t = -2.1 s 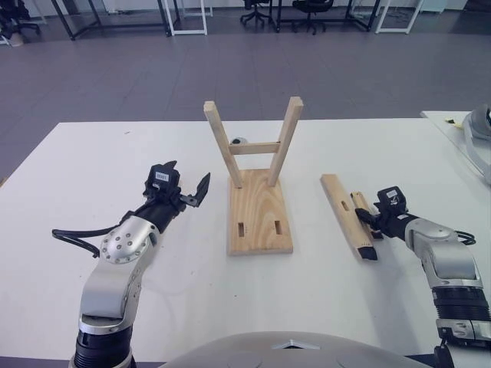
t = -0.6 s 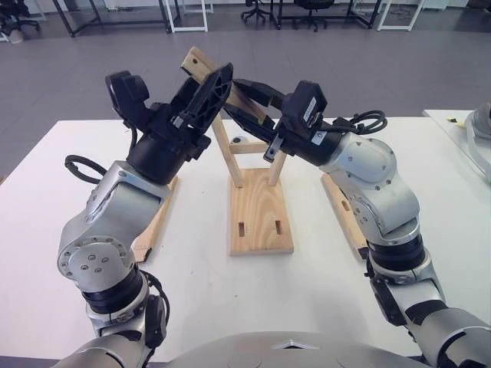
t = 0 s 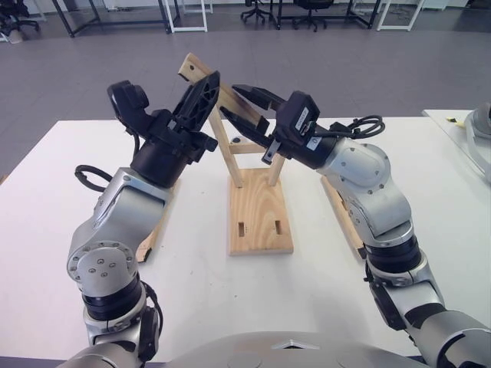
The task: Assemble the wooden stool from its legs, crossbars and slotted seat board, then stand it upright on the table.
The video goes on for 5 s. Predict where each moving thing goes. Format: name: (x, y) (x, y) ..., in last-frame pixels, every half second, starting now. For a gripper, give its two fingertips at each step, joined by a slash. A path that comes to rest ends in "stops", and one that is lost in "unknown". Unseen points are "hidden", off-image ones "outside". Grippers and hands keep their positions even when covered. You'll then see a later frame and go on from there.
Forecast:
short wooden crossbar: (223, 93) (148, 159) (128, 186) (138, 191) (139, 193) (143, 195) (141, 195) (143, 194) (144, 194) (122, 86) (167, 64)
slotted wooden leg: (156, 219) (156, 219) (156, 219) (157, 220) (156, 221) (157, 221) (156, 222) (156, 221) (156, 220) (161, 102) (206, 78)
left gripper: (202, 77)/(219, 71) (132, 148)/(144, 144) (115, 177)/(125, 174) (126, 181)/(136, 178) (126, 183)/(137, 181) (132, 185)/(143, 182) (133, 195)/(148, 192) (130, 210)/(156, 210) (136, 228)/(159, 229) (134, 138)/(163, 144) (170, 113)/(198, 126)
right gripper: (219, 107)/(232, 86) (243, 144)/(256, 123) (253, 160)/(266, 139) (252, 161)/(265, 140) (252, 161)/(265, 140) (252, 162)/(265, 141) (250, 164)/(263, 143) (249, 165)/(262, 145) (248, 169)/(260, 148) (254, 52)/(268, 46) (255, 8)/(271, 7)

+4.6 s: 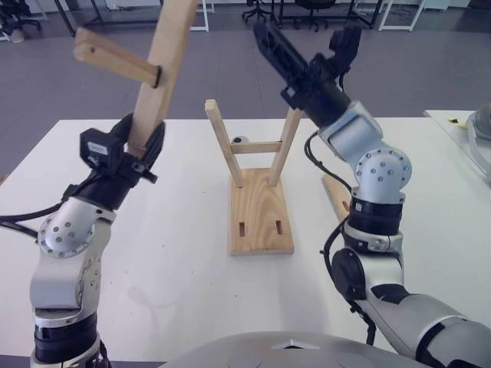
short wooden crossbar: (117, 59) (180, 65) (192, 70) (220, 103) (254, 142) (289, 182) (297, 186) (305, 190) (309, 191) (301, 191) (282, 190)
slotted wooden leg: (163, 73) (217, 79) (228, 81) (257, 109) (292, 143) (328, 177) (335, 176) (342, 174) (346, 173) (340, 175) (324, 179)
wooden seat board with two attached legs: (259, 191) (259, 191) (259, 191) (264, 189) (270, 186) (276, 184) (279, 183) (282, 182) (283, 182) (280, 181) (274, 180)
left gripper: (134, 114)/(163, 122) (180, 113)/(207, 128) (190, 113)/(217, 129) (167, 123)/(197, 135) (137, 135)/(171, 142) (108, 146)/(146, 149) (113, 146)/(150, 149) (117, 145)/(154, 149) (123, 144)/(159, 149) (129, 144)/(164, 149) (131, 144)/(166, 150)
right gripper: (255, 23)/(270, 21) (255, 4)/(271, 3) (256, 0)/(272, 0) (279, 39)/(296, 40) (309, 87)/(327, 90) (338, 135)/(358, 140) (338, 133)/(362, 135) (339, 132)/(365, 130) (369, 107)/(395, 92) (356, 179)/(371, 154) (317, 222)/(329, 203)

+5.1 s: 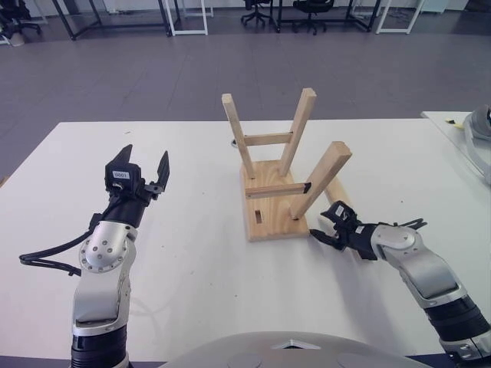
short wooden crossbar: (278, 190) (278, 190) (278, 190) (278, 190) (278, 190) (278, 190) (278, 190) (278, 190) (272, 190) (264, 187) (257, 185)
slotted wooden leg: (321, 179) (321, 179) (321, 179) (321, 179) (321, 179) (321, 179) (321, 179) (321, 179) (314, 180) (305, 180) (298, 180)
slotted wooden leg: (348, 215) (348, 215) (349, 215) (316, 66) (269, 12) (247, 25) (196, 29) (174, 160) (193, 185) (201, 187) (204, 179)
wooden seat board with two attached legs: (272, 179) (272, 179) (272, 179) (272, 179) (272, 179) (272, 179) (272, 179) (272, 179) (270, 179) (266, 178) (263, 177)
left gripper: (132, 144)/(166, 150) (139, 147)/(173, 154) (140, 148)/(174, 155) (132, 45)/(176, 46) (134, 0)/(174, 0) (146, 0)/(169, 0) (100, 0)/(115, 0) (133, 141)/(139, 133) (155, 166)/(161, 159) (167, 166)/(176, 159) (175, 154)/(188, 147)
right gripper: (309, 231)/(321, 213) (330, 206)/(351, 199) (338, 217)/(357, 211) (296, 68)/(325, 64) (248, 22)/(281, 6) (236, 54)/(265, 16) (245, 79)/(274, 30) (335, 174)/(352, 152) (311, 200)/(326, 178) (298, 210)/(311, 187) (295, 209)/(306, 186)

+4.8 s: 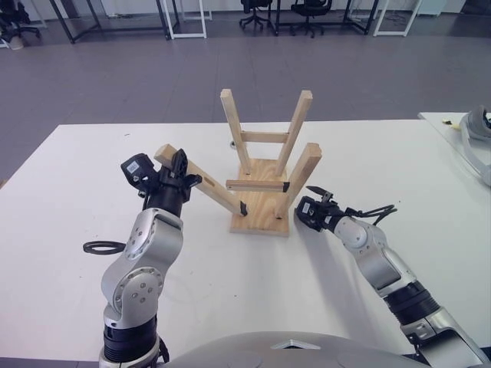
slotted wooden leg: (201, 180) (208, 177) (215, 174) (220, 173) (226, 172) (225, 171) (223, 171) (226, 170) (222, 166) stops
left gripper: (170, 156)/(182, 149) (182, 150)/(197, 144) (192, 147)/(209, 142) (198, 146)/(218, 143) (204, 146)/(227, 145) (190, 108)/(228, 112) (183, 50)/(220, 62) (222, 156)/(246, 169) (193, 52)/(224, 60) (216, 76)/(243, 84) (160, 34)/(191, 36)
right gripper: (295, 209)/(306, 186) (294, 210)/(305, 187) (292, 187)/(307, 162) (288, 130)/(315, 101) (285, 72)/(323, 39) (284, 55)/(325, 25) (286, 64)/(320, 46) (269, 114)/(296, 97) (265, 106)/(292, 93) (269, 79)/(299, 64) (302, 47)/(331, 44)

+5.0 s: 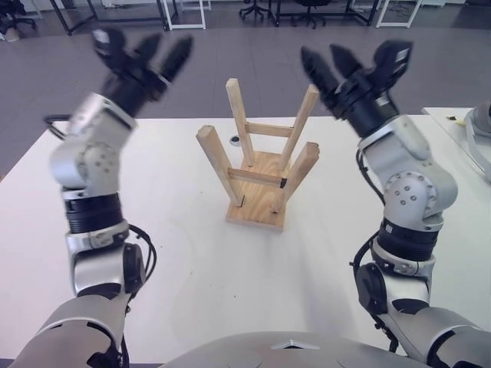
short wooden crossbar: (258, 178) (243, 184) (228, 190) (216, 195) (214, 193) (210, 184) (213, 181) (213, 161) (216, 155) (217, 166) (217, 166)
slotted wooden leg: (296, 176) (275, 191) (254, 205) (238, 216) (231, 215) (203, 212) (206, 204) (202, 163) (209, 156) stops
slotted wooden leg: (221, 166) (212, 168) (203, 169) (196, 170) (198, 168) (207, 159) (210, 159) (215, 158) (219, 178) (219, 189) (219, 189)
wooden seat board with two attached legs: (262, 173) (262, 181) (263, 189) (263, 195) (264, 197) (269, 201) (270, 200) (269, 193) (267, 193) (262, 199) (262, 199)
left gripper: (160, 34)/(191, 36) (161, 86)/(188, 93) (162, 138)/(185, 150) (167, 188)/(186, 205) (182, 219)/(201, 240) (178, 216)/(199, 230) (177, 221)/(200, 236) (166, 212)/(189, 228) (163, 200)/(188, 219) (156, 210)/(180, 230) (195, 205)/(209, 219)
right gripper: (302, 47)/(331, 44) (298, 111)/(319, 100) (294, 174)/(308, 156) (293, 219)/(302, 195) (300, 200)/(314, 181) (303, 224)/(315, 202) (309, 229)/(316, 205) (314, 227)/(318, 201) (318, 216)/(325, 191) (318, 221)/(326, 194) (295, 222)/(306, 203)

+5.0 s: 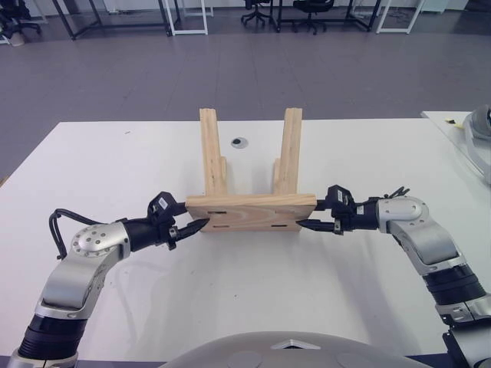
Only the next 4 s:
short wooden crossbar: (217, 166) (214, 177) (212, 189) (217, 188) (216, 200) stops
slotted wooden leg: (210, 156) (208, 157) (206, 157) (218, 159) (222, 166) stops
slotted wooden leg: (219, 189) (262, 186) (304, 182) (313, 202) (307, 228) (304, 228) stops
wooden seat board with two attached legs: (262, 199) (259, 174) (255, 149) (262, 154) (261, 168) (258, 167) stops
left gripper: (195, 205)/(209, 219) (186, 182)/(196, 183) (176, 159)/(183, 148) (186, 151)/(194, 138) (192, 152)/(202, 138) (122, 145)/(158, 138) (91, 141)/(139, 139) (105, 144)/(150, 142) (101, 149)/(147, 146)
right gripper: (295, 222)/(306, 203) (307, 171)/(316, 168) (319, 120)/(327, 133) (328, 133)/(335, 146) (315, 139)/(331, 162) (322, 130)/(345, 135) (319, 124)/(347, 117) (307, 121)/(335, 112) (306, 120)/(335, 110)

